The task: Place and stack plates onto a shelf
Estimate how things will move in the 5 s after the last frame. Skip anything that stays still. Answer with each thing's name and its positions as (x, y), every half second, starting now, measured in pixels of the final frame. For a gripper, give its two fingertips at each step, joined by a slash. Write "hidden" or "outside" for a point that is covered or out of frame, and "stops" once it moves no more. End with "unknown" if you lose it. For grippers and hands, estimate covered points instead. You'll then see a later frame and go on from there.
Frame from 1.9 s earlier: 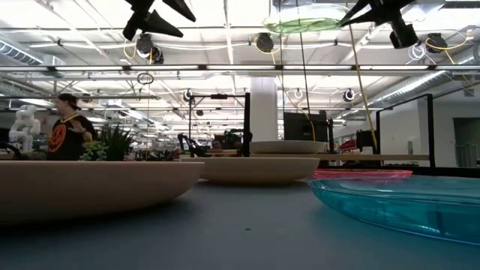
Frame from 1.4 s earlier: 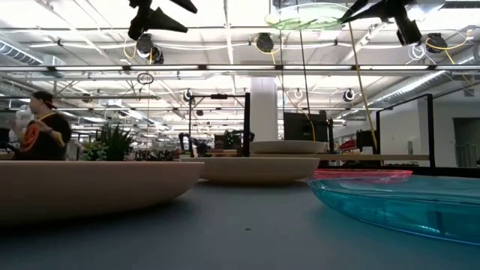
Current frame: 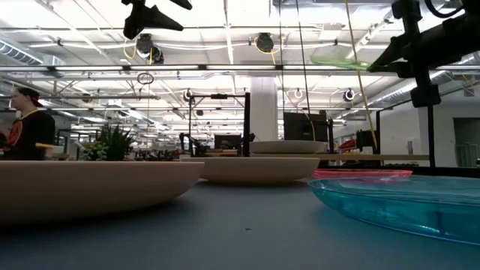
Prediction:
translucent green plate: (343, 64) (353, 82) (354, 98) (357, 116) (360, 129) (362, 139) (363, 146) (358, 150) (355, 151) stops
robot's right gripper: (370, 70)/(370, 70) (375, 87)/(375, 87) (376, 102)/(376, 102) (381, 119)/(381, 119) (386, 128)/(386, 128) (390, 137)/(390, 137) (391, 142)/(391, 143) (384, 145)/(387, 148) (386, 144)/(390, 148) (383, 144)/(383, 144) (354, 101)/(354, 101)

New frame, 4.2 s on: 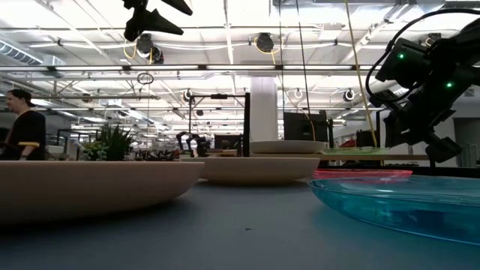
robot's left gripper: (184, 33)/(192, 15) (184, 34)/(192, 15) (183, 35)/(191, 17) (183, 36)/(191, 17) (183, 36)/(191, 17) (183, 36)/(191, 18) (182, 36)/(191, 18) (180, 40)/(189, 23) (180, 40)/(189, 23) (180, 40)/(189, 22) (169, 52)/(180, 35)
robot's right gripper: (387, 146)/(388, 146) (378, 139)/(378, 139) (346, 84)/(346, 84) (337, 119)/(337, 119) (340, 144)/(340, 144) (353, 151)/(353, 151) (356, 151)/(356, 151) (365, 160)/(365, 160) (365, 160)/(365, 160) (349, 124)/(349, 124) (340, 90)/(340, 90)

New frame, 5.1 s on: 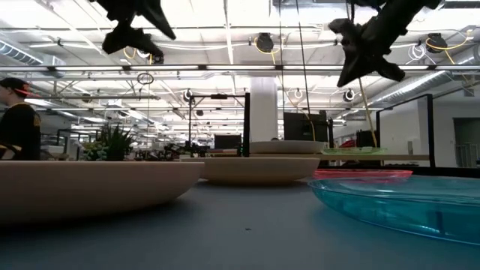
beige plate: (250, 170) (250, 170) (250, 170) (250, 170) (250, 170) (250, 170) (250, 170) (250, 170) (242, 126) (234, 83) (228, 50)
robot's left gripper: (163, 57)/(174, 40) (134, 81)/(151, 66) (131, 91)/(150, 76) (142, 119)/(175, 96) (158, 151)/(192, 133) (153, 158)/(193, 141) (169, 171)/(208, 152) (182, 179)/(203, 169) (195, 165)/(196, 164) (185, 118)/(186, 117) (177, 67)/(178, 67)
robot's right gripper: (339, 86)/(339, 86) (344, 74)/(344, 74) (353, 71)/(353, 71) (361, 59)/(361, 59) (371, 54)/(371, 54) (385, 56)/(385, 56) (393, 57)/(393, 57) (393, 59)/(393, 59) (393, 58)/(393, 59) (387, 60)/(387, 60) (367, 54)/(367, 54)

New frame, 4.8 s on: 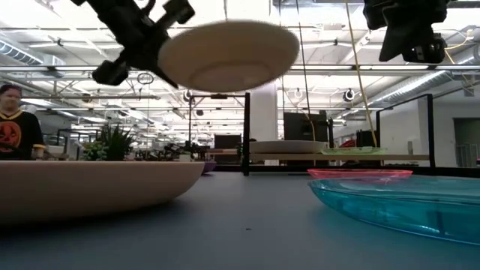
beige plate: (229, 56) (227, 40) (226, 24) (227, 11) (247, 14) (260, 26) (264, 14) (275, 11) (292, 19) (289, 29) (270, 42)
robot's left gripper: (178, 86)/(179, 85) (189, 43)/(189, 42) (193, 27)/(194, 27) (194, 28)/(195, 28) (215, 34)/(215, 33) (223, 42)/(223, 42) (228, 30)/(228, 30) (247, 29)/(247, 29) (258, 37)/(258, 36) (250, 32)/(251, 31) (234, 44)/(234, 44)
robot's right gripper: (380, 63)/(380, 63) (357, 41)/(357, 41) (357, 29)/(357, 29) (348, 11)/(348, 11) outside outside outside outside outside outside outside

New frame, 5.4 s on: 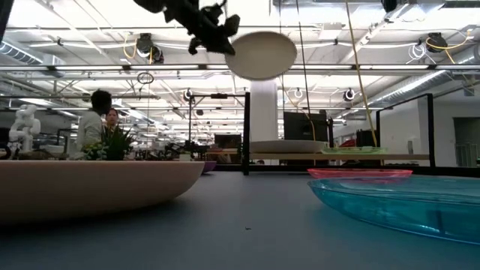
beige plate: (260, 56) (293, 77) (290, 100) (288, 112) (287, 118) (286, 123) (286, 132) (283, 142) stops
robot's left gripper: (234, 52)/(235, 52) (266, 73)/(266, 73) (264, 87)/(264, 87) (265, 96)/(266, 96) (264, 102)/(264, 102) (265, 106)/(266, 106) (262, 106)/(266, 107) (263, 88)/(270, 87) (238, 64)/(243, 61) (227, 103)/(229, 101) (230, 129)/(231, 129)
robot's right gripper: outside outside outside outside outside outside outside outside/(342, 9) (337, 0)/(342, 15) (337, 15)/(343, 23) (336, 25)/(343, 33)

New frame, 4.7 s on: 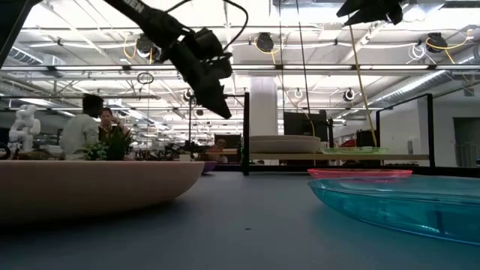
robot's left gripper: (229, 117)/(230, 116) (231, 131)/(232, 131) (233, 139)/(234, 140) (235, 144)/(237, 145) (243, 139)/(244, 140) (230, 120)/(232, 120) (227, 81)/(228, 79) (231, 60)/(231, 60) (231, 58)/(231, 58) stops
robot's right gripper: (339, 17)/(344, 25) (331, 26)/(339, 34) (329, 36)/(337, 43) (328, 36)/(335, 43) (328, 36)/(335, 43) (324, 28)/(330, 34) (304, 50)/(304, 50) (319, 103)/(319, 103) (342, 134)/(342, 134) (347, 150)/(347, 150) (351, 151)/(351, 151)

